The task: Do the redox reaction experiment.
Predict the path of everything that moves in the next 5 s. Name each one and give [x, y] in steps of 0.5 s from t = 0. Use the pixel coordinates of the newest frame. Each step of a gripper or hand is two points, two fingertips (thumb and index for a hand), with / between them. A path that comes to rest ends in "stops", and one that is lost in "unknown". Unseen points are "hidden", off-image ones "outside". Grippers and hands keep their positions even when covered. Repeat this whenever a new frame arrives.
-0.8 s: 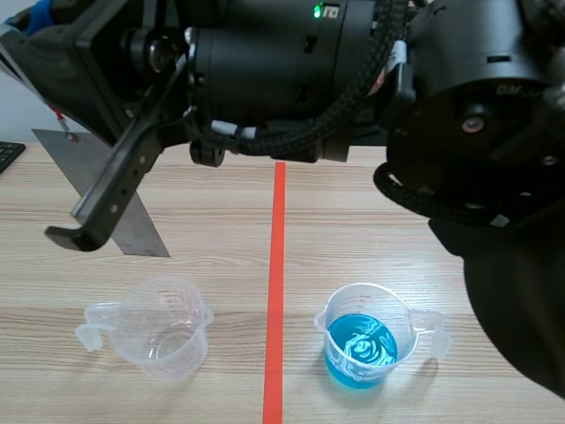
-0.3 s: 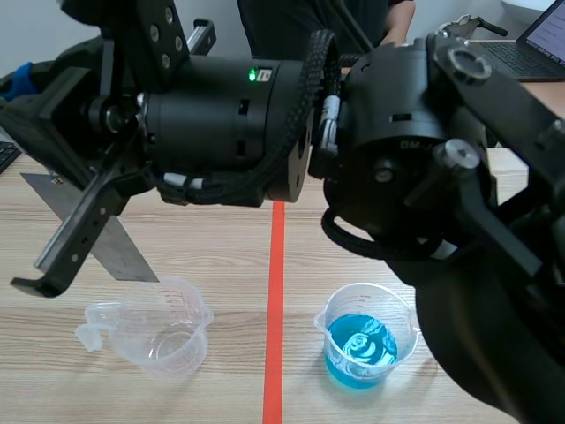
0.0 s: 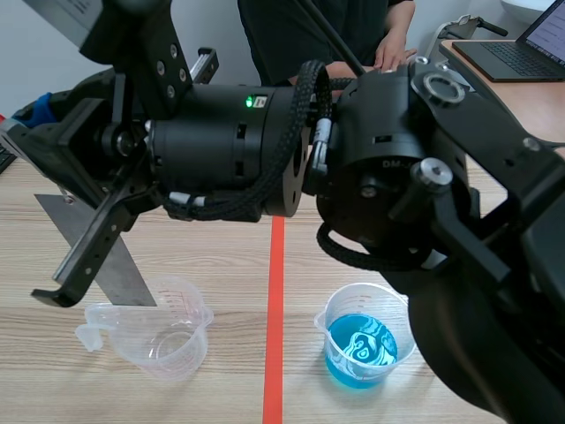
grey metal plate: [95, 251] [120, 270] [139, 308] [147, 313] [145, 320] [130, 338] [126, 343] stops
red alligator clip: [28, 148] [51, 180] [82, 239] [97, 247] [91, 260] [35, 318] [21, 331] stops
hand on the left: [415, 51]/[422, 64] [416, 51]/[422, 65] [416, 51]/[423, 66] [417, 51]/[423, 66] [417, 51]/[423, 66] [417, 51]/[424, 67] outside outside [368, 60]/[372, 76] [248, 78]/[246, 97] [152, 92]/[145, 113]
robot's left gripper: outside outside outside outside outside outside outside outside outside outside/[14, 201] outside/[16, 204]
robot's right gripper: [15, 137]/[19, 134] [53, 174]/[56, 171] [80, 233]/[83, 231] [93, 244]/[97, 238] [80, 267]/[112, 219] [39, 338]/[106, 218] [172, 249]/[227, 153] [361, 171]/[423, 117] [462, 184]/[537, 121] [506, 188]/outside [506, 188]/outside

